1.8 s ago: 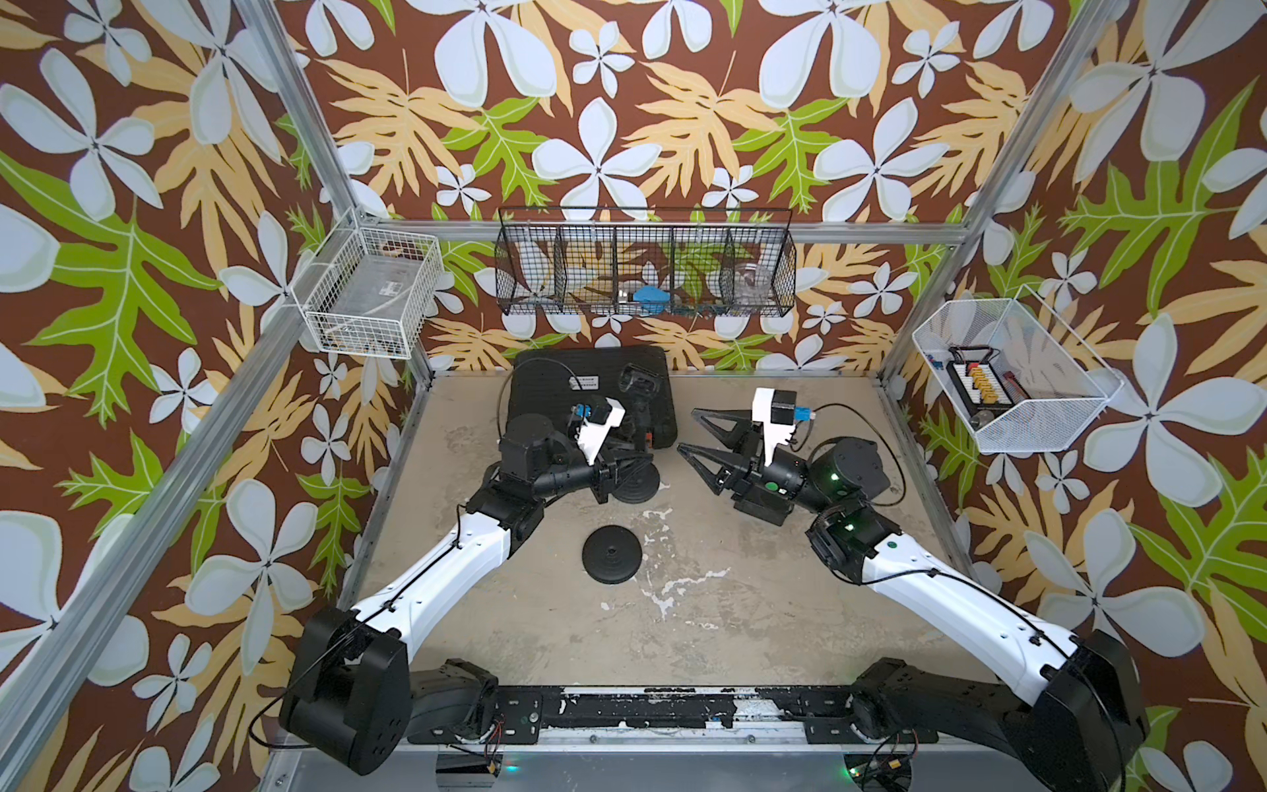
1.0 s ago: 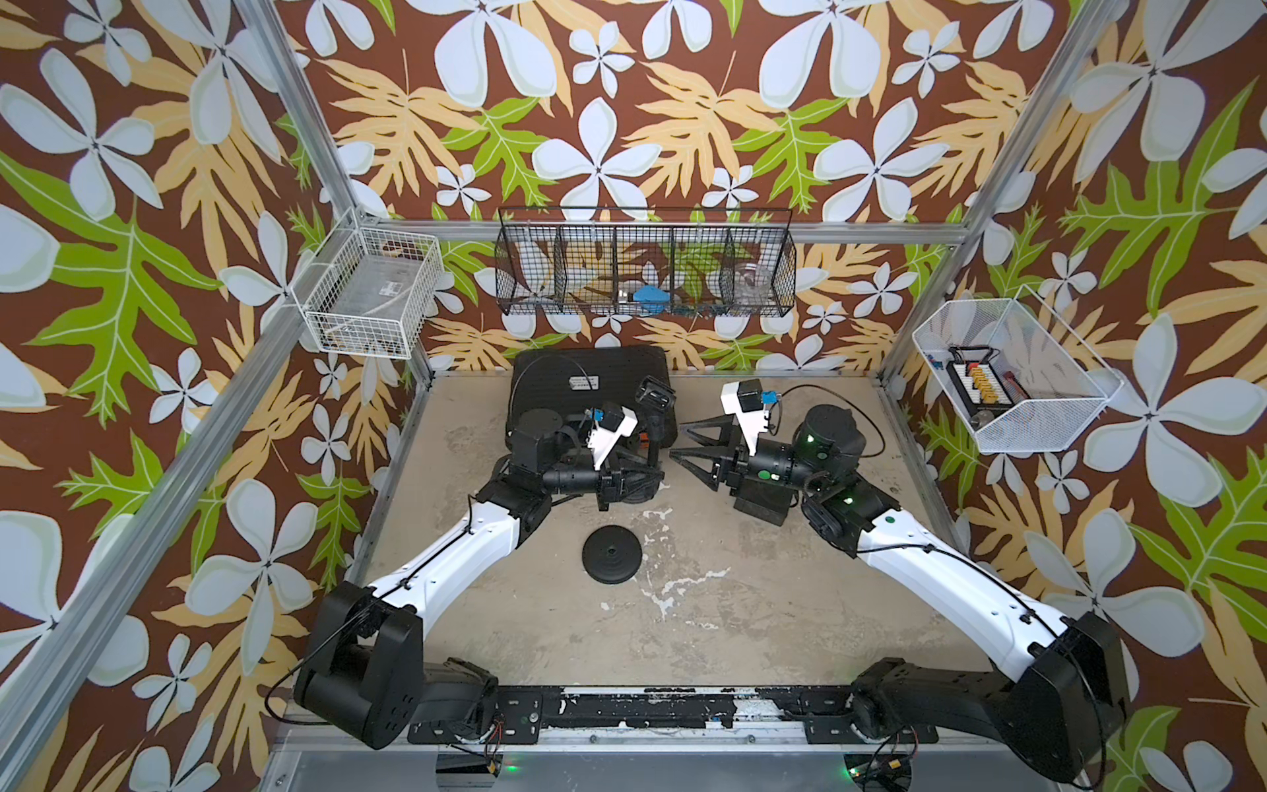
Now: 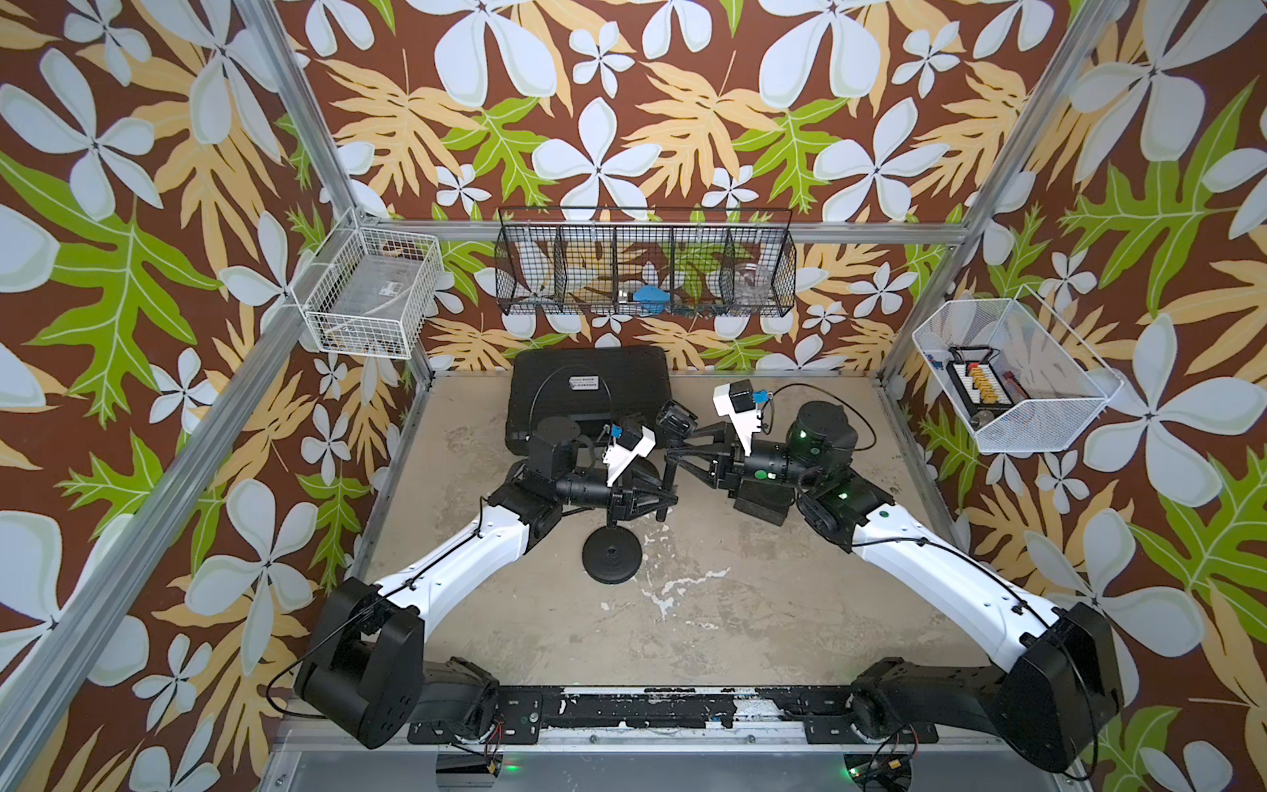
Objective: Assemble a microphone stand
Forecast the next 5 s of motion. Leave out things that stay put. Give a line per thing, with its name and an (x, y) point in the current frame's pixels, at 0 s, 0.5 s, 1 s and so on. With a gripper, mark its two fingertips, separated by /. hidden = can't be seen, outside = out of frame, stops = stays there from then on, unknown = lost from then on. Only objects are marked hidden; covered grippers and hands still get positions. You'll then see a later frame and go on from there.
black stand pole with microphone clip: (671, 455) (671, 455) (671, 455) (669, 455) (673, 455) (711, 475) (717, 487) stops
robot's left gripper: (676, 493)/(677, 499) (675, 484)/(678, 499) (676, 487)/(677, 490) (674, 485)/(676, 491) (673, 477)/(680, 498) (612, 497)/(634, 502) (575, 532)/(603, 531) (573, 546)/(603, 546) (579, 547)/(608, 548) (581, 549)/(610, 551) (595, 549)/(621, 551)
robot's right gripper: (668, 453)/(671, 440) (669, 452)/(671, 446) (670, 453)/(672, 446) (662, 461)/(665, 442) (665, 459)/(666, 452) (699, 475)/(705, 468) (705, 489)/(712, 482) stops

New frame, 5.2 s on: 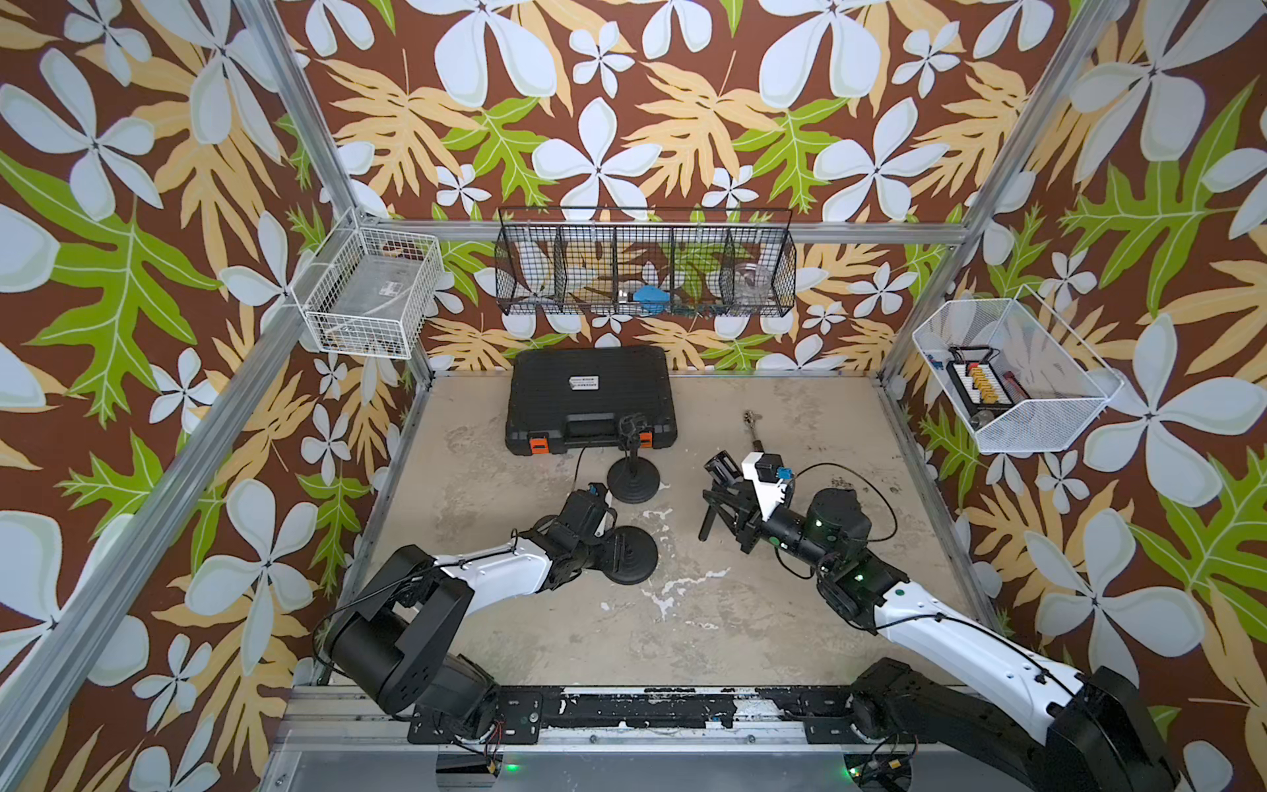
black stand pole with microphone clip: (717, 489) (717, 490) (705, 505) (690, 508) (685, 499) (673, 509) (663, 511) stops
robot's left gripper: (602, 547)/(628, 550) (621, 538)/(646, 541) (626, 514)/(651, 519) (595, 524)/(623, 535) (591, 528)/(619, 541) (602, 544)/(626, 561) (606, 543)/(629, 561) stops
robot's right gripper: (705, 492)/(711, 485) (705, 493)/(711, 485) (695, 511)/(700, 502) (663, 512)/(668, 502) (665, 498)/(672, 489) (656, 512)/(662, 502) (645, 516)/(650, 506) (641, 515)/(646, 506) (644, 511)/(650, 502) (647, 518)/(653, 509) (638, 515)/(643, 506)

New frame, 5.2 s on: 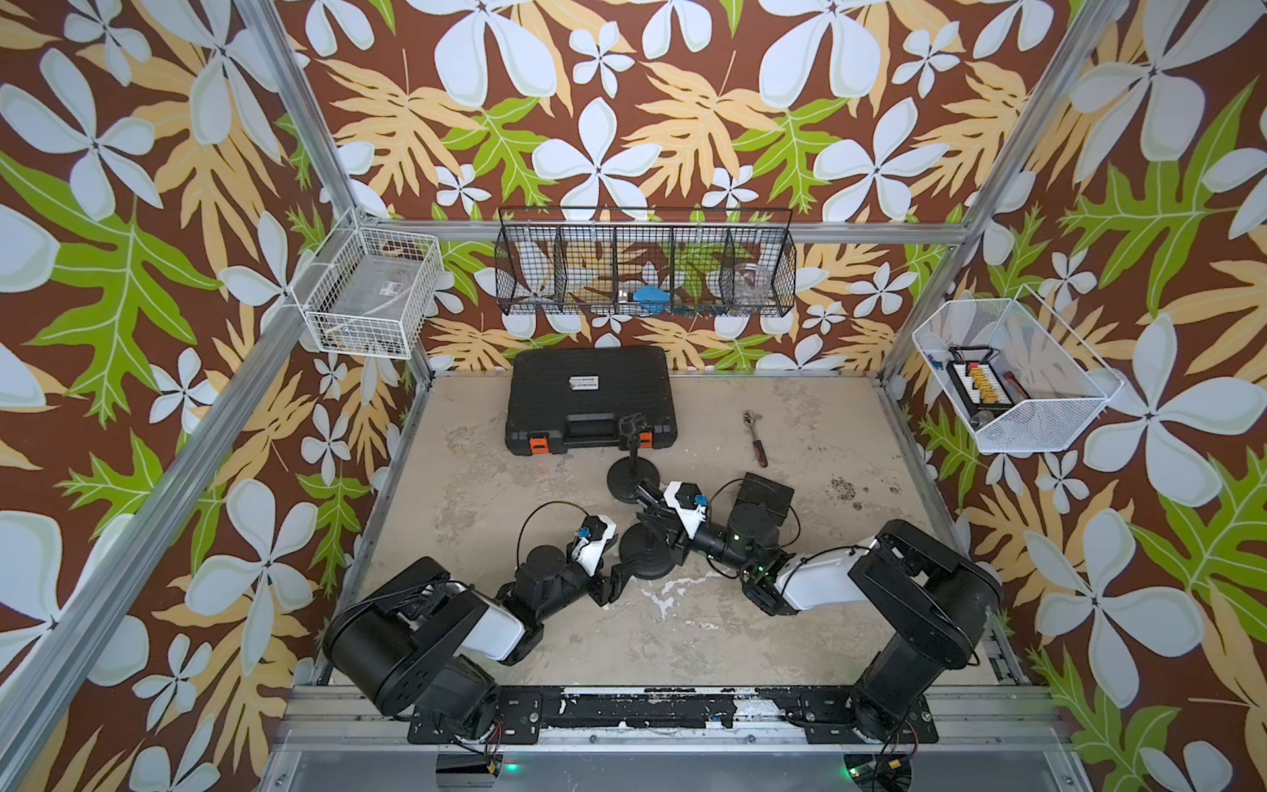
robot's left gripper: (618, 540)/(640, 560) (626, 533)/(646, 553) (637, 532)/(652, 552) (644, 526)/(654, 540) (651, 531)/(657, 540) stops
robot's right gripper: (638, 516)/(644, 507) (639, 515)/(644, 506) (636, 522)/(639, 512) (638, 523)/(641, 513) (641, 523)/(645, 513) (641, 521)/(645, 512) (641, 523)/(644, 513) (641, 526)/(645, 516) (650, 529)/(655, 514) (658, 539)/(665, 514) (652, 521)/(656, 502)

